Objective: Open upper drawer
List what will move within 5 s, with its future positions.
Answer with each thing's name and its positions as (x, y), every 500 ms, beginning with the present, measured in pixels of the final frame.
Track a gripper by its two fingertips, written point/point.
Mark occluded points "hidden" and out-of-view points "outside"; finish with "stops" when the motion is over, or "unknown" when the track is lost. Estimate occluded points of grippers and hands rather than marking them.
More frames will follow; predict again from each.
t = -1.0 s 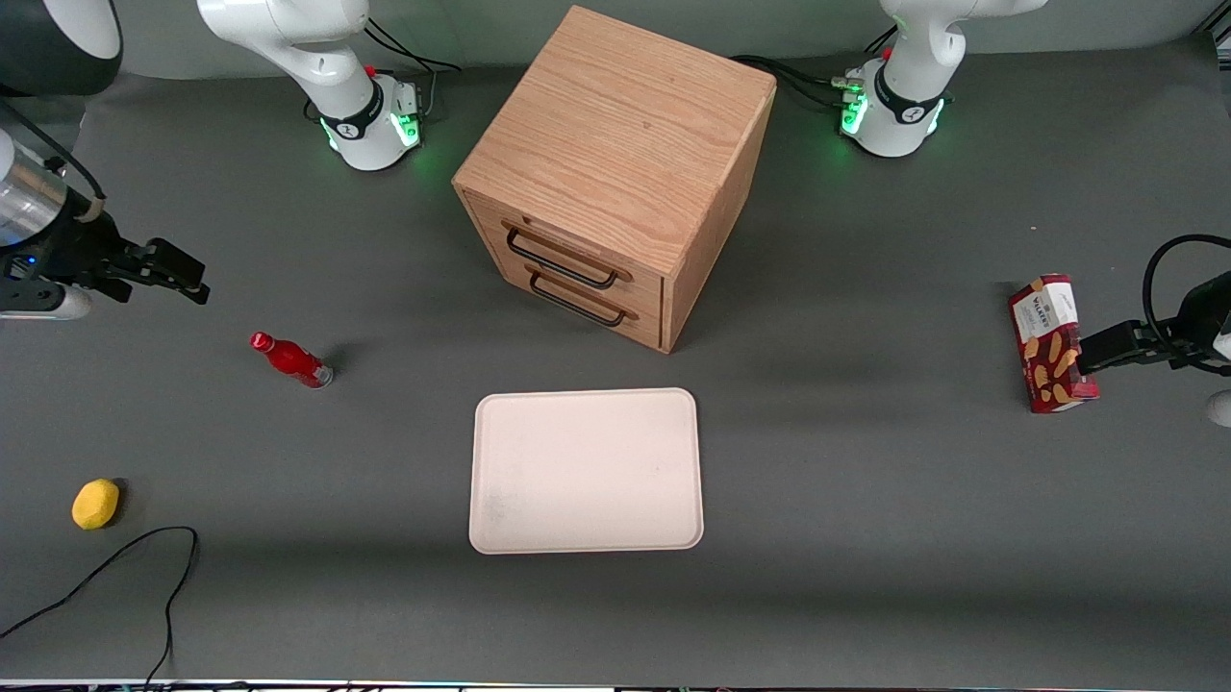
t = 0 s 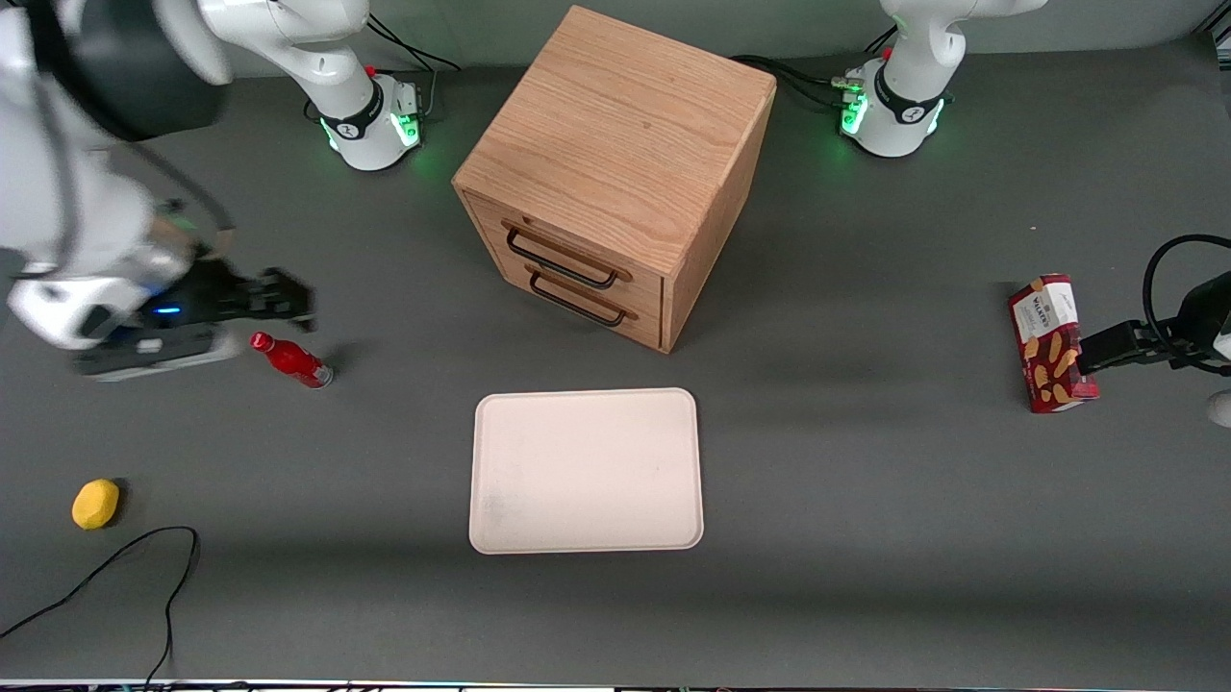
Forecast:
upper wooden drawer with black handle: (608, 185) (608, 185) (608, 185) (608, 185) (608, 185) (608, 185) (591, 214) (558, 274) (533, 317) (526, 331) (525, 333)
gripper: (236, 341)/(310, 326) (437, 296)/(496, 250) (487, 291)/(531, 239) (519, 298)/(556, 248) (528, 309)/(564, 260) (532, 321)/(567, 272) (497, 360)/(534, 312) (455, 413)/(497, 365) (409, 455)/(457, 411) (402, 467)/(451, 423) (395, 439)/(442, 392)

